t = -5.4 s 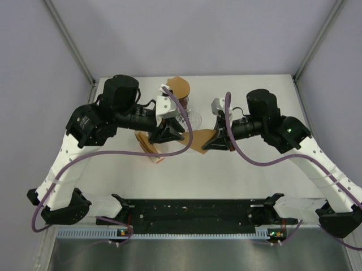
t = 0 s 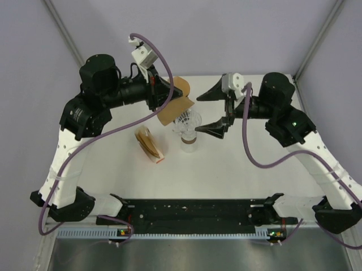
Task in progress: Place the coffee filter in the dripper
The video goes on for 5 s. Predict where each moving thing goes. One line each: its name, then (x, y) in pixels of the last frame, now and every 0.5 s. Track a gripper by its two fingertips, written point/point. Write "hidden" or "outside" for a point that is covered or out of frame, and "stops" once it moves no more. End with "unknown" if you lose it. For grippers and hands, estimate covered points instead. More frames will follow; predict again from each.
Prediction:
brown paper coffee filter: (175, 110) (176, 111) (178, 112) (179, 113) (181, 115) (182, 116) (184, 117) (185, 119) (187, 120) (188, 121) (190, 123)
robot's left gripper: (182, 93)/(182, 93) (184, 103)/(184, 103) (181, 98)/(187, 114) (171, 113)/(173, 121) (178, 114)/(178, 114) (180, 115)/(180, 115) (179, 112)/(179, 112) (181, 121)/(181, 121) (180, 115)/(180, 115) (179, 109)/(179, 109) (180, 112)/(180, 112)
robot's right gripper: (195, 128)/(196, 99) (184, 117)/(182, 104) (179, 119)/(179, 119) (193, 123)/(193, 123) stops

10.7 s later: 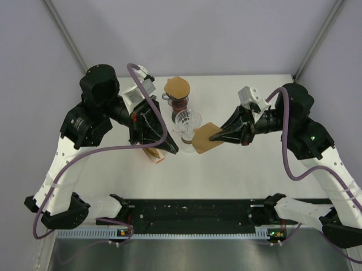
brown paper coffee filter: (207, 138) (205, 138) (203, 139) (202, 139) (200, 140) (198, 141) (196, 141) (194, 142) (193, 142) (191, 143) (189, 144)
robot's left gripper: (177, 151)/(177, 151) (182, 138)/(175, 149) (184, 132)/(182, 138) (184, 131)/(184, 134) (185, 126)/(185, 130) (180, 112)/(181, 117) (167, 118)/(169, 123) (150, 129)/(154, 134) (156, 133)/(159, 143) (159, 139)/(161, 144) (162, 142)/(162, 148)
robot's right gripper: (209, 137)/(209, 137) (205, 144)/(205, 143) (198, 143)/(198, 143) (197, 141)/(197, 140) (196, 140)/(196, 139) (195, 138)/(195, 138) (195, 136)/(195, 135) (193, 135)/(193, 134) (191, 143)/(191, 142) (186, 150)/(186, 150) (182, 150)/(182, 150)

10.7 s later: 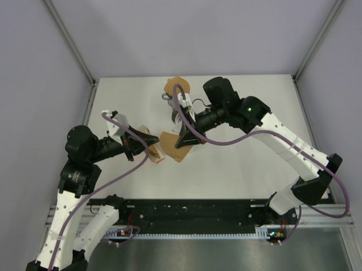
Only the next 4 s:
robot's left gripper: (159, 138)/(159, 138) (161, 141)/(161, 141) (161, 143)/(161, 143) stops

